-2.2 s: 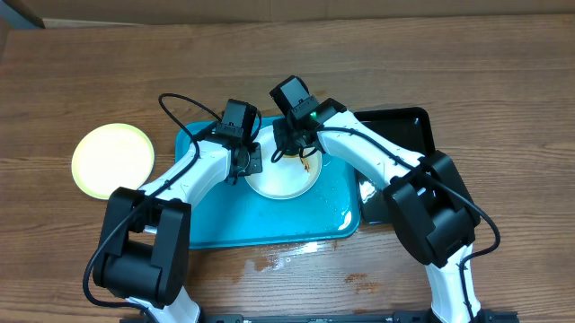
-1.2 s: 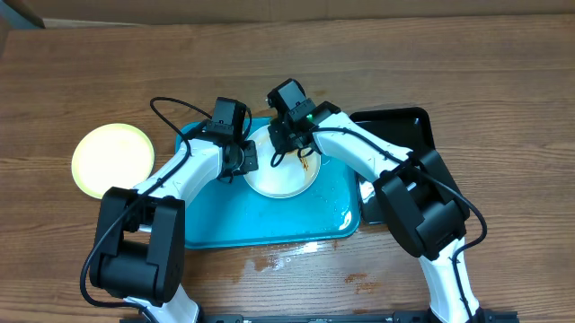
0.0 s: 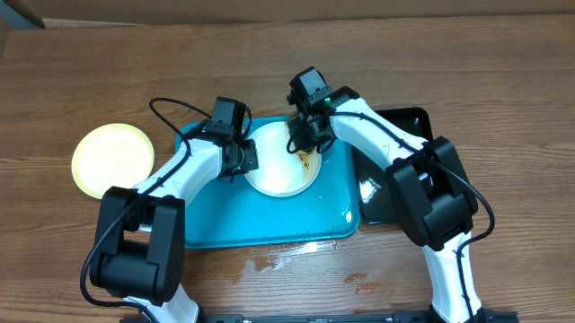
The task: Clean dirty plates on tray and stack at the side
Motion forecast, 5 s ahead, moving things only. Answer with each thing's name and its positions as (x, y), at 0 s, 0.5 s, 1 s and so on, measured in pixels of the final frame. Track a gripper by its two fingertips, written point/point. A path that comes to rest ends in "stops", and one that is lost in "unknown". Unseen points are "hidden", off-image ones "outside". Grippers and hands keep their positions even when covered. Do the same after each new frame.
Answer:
green and yellow sponge: (301, 137) (305, 147) (304, 153) (302, 155) (301, 156) (302, 157) (302, 158) (305, 162) (304, 164) (296, 149) (294, 132)
robot's right gripper: (304, 143)/(305, 143) (304, 148)/(304, 148) (302, 153)/(303, 153) (302, 155)/(302, 155) (307, 163)/(307, 163) (300, 156)/(301, 156) (298, 157)/(306, 159) (307, 164)/(316, 166) (311, 164)/(312, 164) (299, 147)/(300, 148) (291, 134)/(291, 134)

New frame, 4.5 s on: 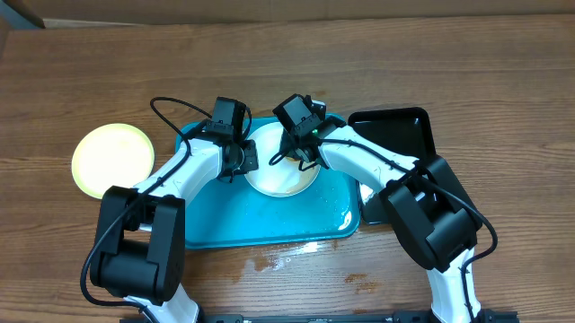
white plate: (282, 159) (283, 159) (283, 158) (282, 157) (281, 158) (279, 157) (276, 144) (280, 138) (297, 118) (351, 118) (387, 134)
green and yellow sponge: (296, 149) (294, 132) (335, 125) (382, 155) (379, 152) (382, 152) (386, 149) (385, 156) (385, 155) (386, 155) hidden
robot's left gripper: (242, 163)/(242, 163) (242, 162)/(242, 162) (242, 162)/(242, 162) (242, 159)/(242, 159) (240, 161)/(242, 160) (238, 157)/(238, 157) (238, 138)/(238, 138) (238, 133)/(238, 133) (256, 112)/(256, 112) (309, 109)/(309, 109) (348, 115)/(349, 115)
robot's right gripper: (299, 147)/(300, 148) (291, 134)/(291, 134) (356, 112)/(357, 112) (380, 155)/(388, 155) (375, 165)/(402, 166) (386, 167)/(388, 167) (388, 145)/(397, 146) (389, 147)/(414, 153) (393, 147)/(423, 155) (428, 137)/(457, 155) (463, 132)/(491, 158)

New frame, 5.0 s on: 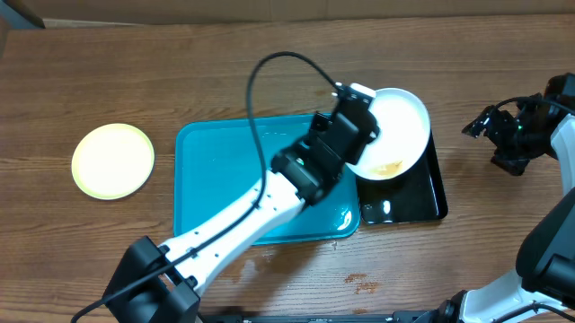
white plate: (387, 134) (423, 126) (427, 122) (413, 122) (358, 123) (293, 125) (267, 132) (270, 141) (273, 150) (273, 153) (272, 155)
robot's left gripper: (348, 115)/(349, 115) (387, 110)/(387, 110) (402, 108)/(402, 108) (398, 109)/(398, 109) (329, 116)/(329, 116) (231, 124)/(231, 124) (227, 137)/(227, 137) (232, 149)/(234, 149) (228, 157)/(241, 154) stops
robot's right gripper: (463, 132)/(491, 158) (462, 130)/(491, 159) (462, 130)/(491, 159) (460, 129)/(489, 158) (418, 132)/(448, 152) (376, 145)/(411, 152) (375, 171)/(397, 174) (378, 157)/(406, 159) (378, 131)/(411, 134) (386, 146)/(402, 148) (383, 156)/(406, 157)

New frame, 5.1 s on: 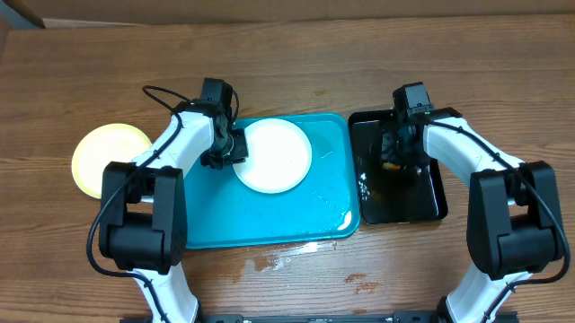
white plate: (272, 155) (285, 153) (301, 151) (300, 150) (300, 150) (300, 150) (300, 150) (300, 150) (300, 150) (298, 145) (291, 122)
green and yellow sponge: (393, 153) (378, 128) (341, 122) (311, 154) hidden hidden hidden hidden hidden (379, 105) (424, 144)
robot's left gripper: (230, 161)/(241, 158) (246, 156)/(246, 156) (265, 148)/(265, 148) (261, 147)/(262, 147) (261, 147)/(261, 147) (261, 147)/(261, 147) (261, 148)/(261, 148) (261, 148)/(261, 148) (260, 149)/(260, 149) (259, 149)/(259, 149) (243, 111)/(243, 111)
robot's right gripper: (388, 156)/(401, 157) (392, 133)/(393, 133) (329, 130)/(330, 130) (309, 158)/(310, 159) (323, 164)/(324, 164) (331, 145)/(331, 146) (322, 165)/(323, 165) (315, 154)/(316, 154) (313, 134)/(314, 134) (387, 122)/(387, 122) (430, 147)/(431, 147)

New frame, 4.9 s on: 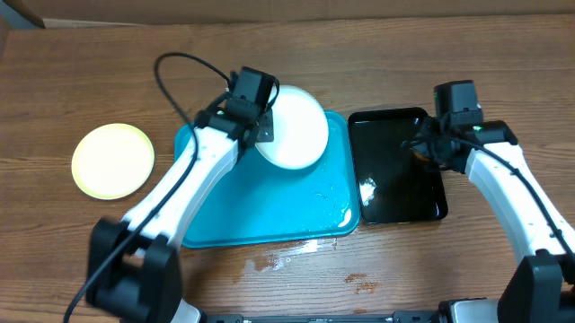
white plate: (290, 127) (292, 104) (295, 106) (297, 108) (204, 121) (110, 135) (112, 147) (114, 158) stops
green and yellow sponge: (423, 146) (428, 135) (423, 133) (418, 131) (404, 143) (391, 155) stops
robot's left gripper: (247, 119)/(247, 119) (260, 108)/(260, 108) (259, 108)/(260, 108) (261, 113)/(261, 113) (158, 126)/(158, 126) (72, 166)/(72, 165) (81, 175)/(81, 175) (71, 194)/(88, 169) (125, 163)/(142, 131) (133, 161)/(154, 131) (109, 177)/(138, 147)
robot's right gripper: (428, 146)/(429, 146) (427, 141)/(428, 141) (421, 139)/(422, 139) (415, 140)/(416, 140) (393, 156)/(394, 156) (390, 162)/(391, 162) (388, 162)/(393, 163) (372, 158)/(409, 163) (372, 128)/(410, 132) stops

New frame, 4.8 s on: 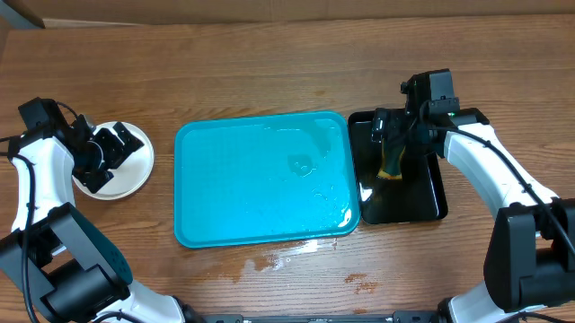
robot's left gripper: (114, 174)/(141, 144) (108, 177)/(137, 147) (108, 178)/(137, 148) (108, 178)/(137, 148) (108, 178)/(137, 148) (108, 178)/(137, 148) (108, 178)/(137, 148) (108, 178)/(137, 148) (108, 176)/(137, 147) (106, 130)/(150, 108) (132, 179)/(191, 177)
robot's right gripper: (372, 128)/(411, 132) (384, 102)/(428, 104) (499, 127)/(573, 126) (489, 156)/(559, 157) (448, 170)/(500, 169) (430, 179)/(476, 181) stops

